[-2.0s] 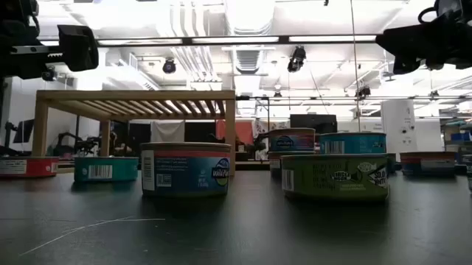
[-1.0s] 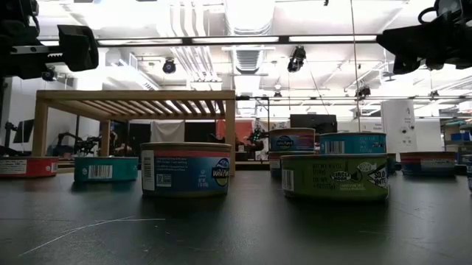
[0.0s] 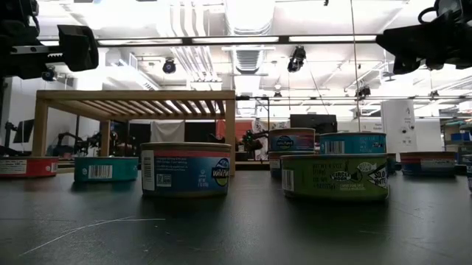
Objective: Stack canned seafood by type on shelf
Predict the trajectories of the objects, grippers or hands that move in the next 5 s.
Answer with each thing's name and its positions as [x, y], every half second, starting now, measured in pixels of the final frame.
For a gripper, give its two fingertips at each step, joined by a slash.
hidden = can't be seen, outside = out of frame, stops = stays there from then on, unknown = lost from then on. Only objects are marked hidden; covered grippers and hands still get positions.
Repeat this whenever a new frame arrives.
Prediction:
left gripper: [53, 74]/[86, 68] [53, 74]/[86, 68] [53, 74]/[86, 68] [53, 74]/[86, 68] [48, 65]/[85, 63] [30, 29]/[84, 38] [31, 32]/[85, 31] [38, 36]/[88, 27] [68, 41]/[101, 36] [97, 46]/[113, 45] [124, 52]/[131, 53]
right gripper: [376, 40]/[394, 72] [376, 40]/[394, 72] [376, 40]/[394, 72] [376, 40]/[394, 72] [376, 40]/[394, 72] [376, 38]/[392, 68] [376, 30]/[380, 48] [375, 23]/[371, 33] [373, 25]/[369, 35] [371, 27]/[367, 36] [370, 29]/[367, 37]

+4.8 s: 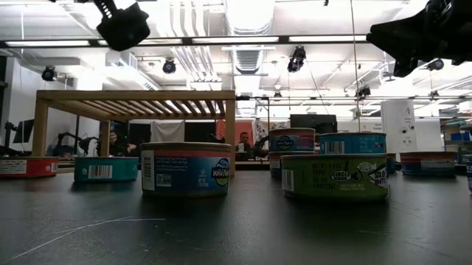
left gripper: [115, 49]/[121, 50] [139, 56]/[145, 56] [162, 63]/[169, 62] [166, 69]/[174, 66] [135, 75]/[144, 70] [127, 80]/[132, 79] [113, 112]/[118, 110] [101, 138]/[107, 136] [99, 144]/[105, 142] [97, 150]/[103, 148] [100, 156]/[106, 154]
right gripper: [370, 29]/[367, 38] [370, 29]/[367, 37] [370, 29]/[367, 37] [370, 28]/[367, 37] [371, 17]/[367, 27] [360, 16]/[356, 23] [352, 31]/[351, 37] [345, 44]/[347, 48] stops

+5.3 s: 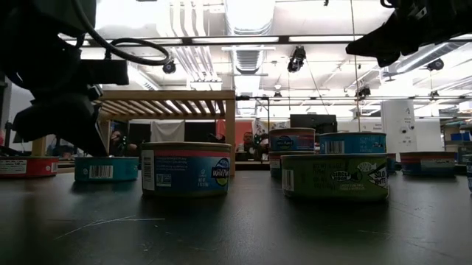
teal seafood can: [106, 169] [93, 171] [86, 172] [86, 172] [82, 172] [75, 170] [72, 166] [46, 149] [37, 147] [32, 148] [31, 148]
left gripper: [103, 160]/[108, 158] [83, 160]/[92, 158] [75, 147]/[85, 145] [59, 144]/[69, 141] [47, 158]/[57, 155] [35, 160]/[46, 157] [31, 160]/[42, 157] [6, 169]/[19, 162] [1, 130]/[17, 122] [0, 80]/[19, 71] [14, 64]/[28, 60]

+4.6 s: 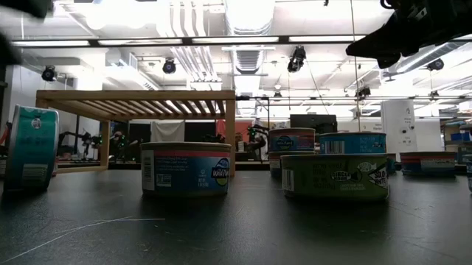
teal seafood can: [31, 148] [31, 148] [31, 149] [31, 149] [31, 149] [31, 149] [29, 149] [42, 134] [116, 71] [151, 48] [162, 59]
left gripper: [0, 70]/[19, 61] [17, 62]/[30, 59] [34, 57]/[46, 60] [50, 62]/[81, 68] [24, 88]/[78, 94] [4, 114]/[67, 118] [6, 128]/[60, 126] [32, 119]/[66, 114] [106, 59]/[120, 56] [137, 46]/[149, 38] [149, 57]/[161, 50]
right gripper: [346, 50]/[347, 54] [346, 50]/[347, 54] [346, 50]/[347, 55] [346, 51]/[347, 55] [346, 51]/[347, 55] [346, 51]/[347, 55] [346, 51]/[347, 55] [346, 51]/[347, 55] [345, 47]/[346, 52] [343, 37]/[345, 42] [344, 43]/[346, 48]

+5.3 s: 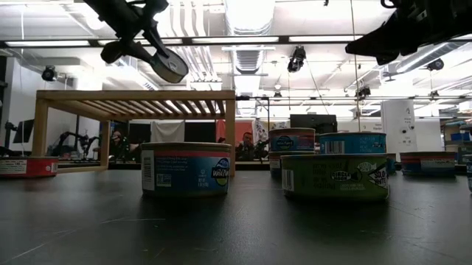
teal seafood can: [169, 66] [168, 71] [168, 75] [166, 78] [162, 81] [160, 83] [155, 85] [150, 87] stops
left gripper: [156, 63]/[168, 57] [155, 68]/[167, 62] [154, 71]/[167, 67] [153, 74]/[166, 70] [151, 77]/[164, 72] [149, 77]/[162, 72] [146, 73]/[161, 67] [144, 70]/[160, 62] [149, 60]/[162, 54] [158, 47]/[165, 43] [163, 48]/[167, 46]

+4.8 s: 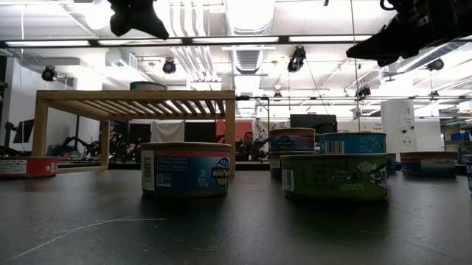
teal seafood can: [148, 88] [148, 88] [148, 88] [146, 90] [144, 93] [144, 93] [144, 93] [146, 94] [149, 95] [153, 95] [156, 96]
left gripper: [164, 39]/[167, 37] [162, 62]/[166, 60] [157, 82]/[161, 81] [147, 90]/[151, 88] [146, 89]/[150, 88] [149, 85]/[153, 83] [150, 85]/[154, 84] [152, 93]/[156, 92] [154, 93]/[159, 93] [156, 93]/[162, 93] [156, 88]/[160, 87]

